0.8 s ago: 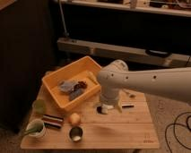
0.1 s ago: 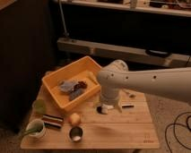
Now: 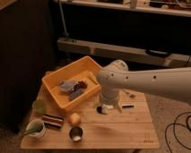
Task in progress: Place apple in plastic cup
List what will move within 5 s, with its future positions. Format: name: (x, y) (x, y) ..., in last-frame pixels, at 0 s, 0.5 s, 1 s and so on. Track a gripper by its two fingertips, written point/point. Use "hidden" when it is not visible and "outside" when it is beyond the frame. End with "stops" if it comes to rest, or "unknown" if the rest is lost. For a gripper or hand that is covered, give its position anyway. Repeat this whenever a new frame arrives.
apple: (75, 119) (75, 119) (75, 119) (75, 119) (75, 119) (75, 119) (75, 119) (75, 119) (75, 119) (75, 119) (72, 115)
robot's right gripper: (95, 107)/(118, 110) (95, 107)/(118, 110) (95, 107)/(118, 110) (95, 107)/(118, 110) (94, 108)/(117, 111) (76, 112)/(99, 110) (70, 117)/(92, 112) (67, 121)/(87, 115) (65, 122)/(85, 115) (69, 122)/(79, 118) (72, 116)/(73, 115)

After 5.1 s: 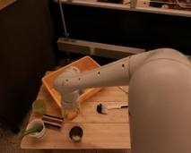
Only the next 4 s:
apple: (72, 114) (55, 108) (46, 104) (37, 99) (35, 98) (37, 100) (38, 101) (38, 102) (39, 104)
robot's right gripper: (71, 114)/(72, 114) (57, 109)/(59, 108) (38, 103)/(40, 102) (35, 100)/(36, 99) (33, 99)/(34, 98) (37, 100)/(38, 100) (32, 104)/(44, 97) (28, 106)/(48, 94) (28, 105)/(48, 94)

